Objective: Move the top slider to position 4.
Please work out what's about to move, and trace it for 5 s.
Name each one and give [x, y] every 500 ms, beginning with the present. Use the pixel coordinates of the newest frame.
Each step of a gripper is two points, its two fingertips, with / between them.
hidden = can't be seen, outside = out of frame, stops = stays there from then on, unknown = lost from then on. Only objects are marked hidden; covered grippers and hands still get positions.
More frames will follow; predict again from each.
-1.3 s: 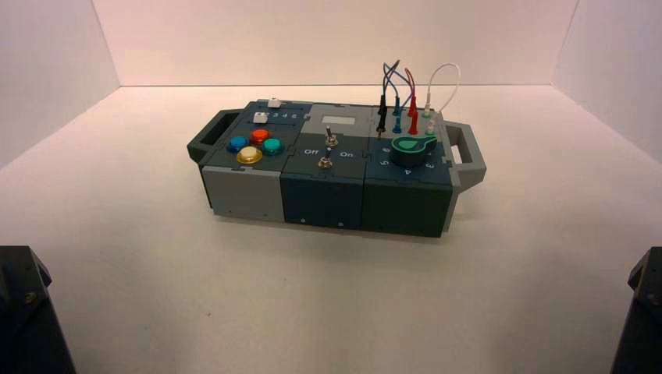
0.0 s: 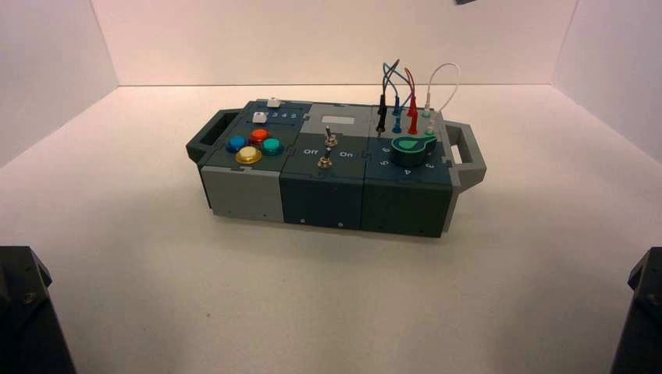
robot's left gripper: outside outside [185, 28]/[185, 28] [222, 70]/[222, 70] [238, 70]/[238, 70] [261, 80]/[261, 80] [263, 87]/[263, 87] [264, 85]/[264, 85] [264, 90]/[264, 90] [270, 89]/[270, 89] [273, 90]/[273, 90]
robot's right gripper: outside [379, 4]/[380, 4] [354, 19]/[355, 19] [353, 24]/[353, 24] [352, 32]/[353, 32] stops

